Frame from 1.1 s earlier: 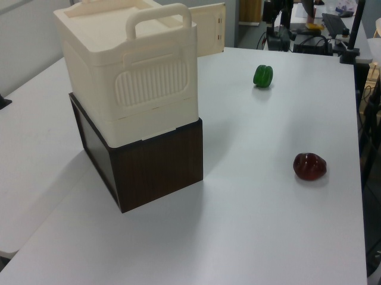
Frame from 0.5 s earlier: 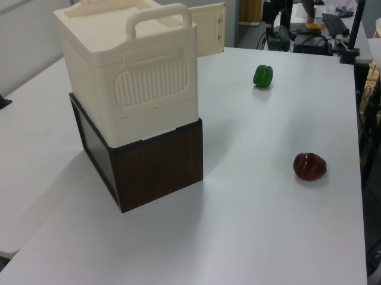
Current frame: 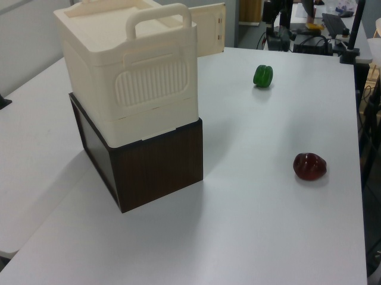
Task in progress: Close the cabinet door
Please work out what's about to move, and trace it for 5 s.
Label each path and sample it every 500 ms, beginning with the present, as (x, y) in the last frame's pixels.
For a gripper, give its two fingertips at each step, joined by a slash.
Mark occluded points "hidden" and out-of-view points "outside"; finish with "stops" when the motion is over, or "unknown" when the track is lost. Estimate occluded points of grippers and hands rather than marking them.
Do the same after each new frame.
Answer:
cream cabinet door: (192, 33) (192, 33) (192, 33) (192, 33) (192, 33) (192, 39) (193, 48) (179, 54) (177, 55) (177, 55) hidden
gripper: (282, 26)/(270, 35) (278, 32)/(274, 36) (276, 34)/(276, 34) (255, 29)/(255, 29) (231, 19)/(231, 20) (213, 18)/(213, 18) (210, 31)/(210, 31) (211, 48)/(211, 48) (203, 63)/(203, 63) (189, 77)/(189, 77) (186, 80)/(186, 80)

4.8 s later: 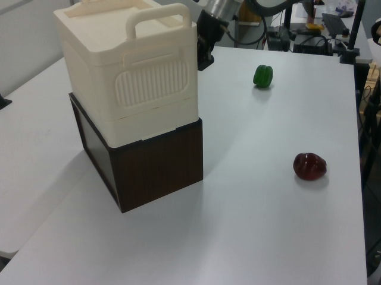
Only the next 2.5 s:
gripper: (186, 80)/(186, 80) (183, 77)/(183, 77) (194, 81)/(194, 81) (240, 59)/(239, 59) (272, 38)/(266, 42) (281, 32)/(270, 41)

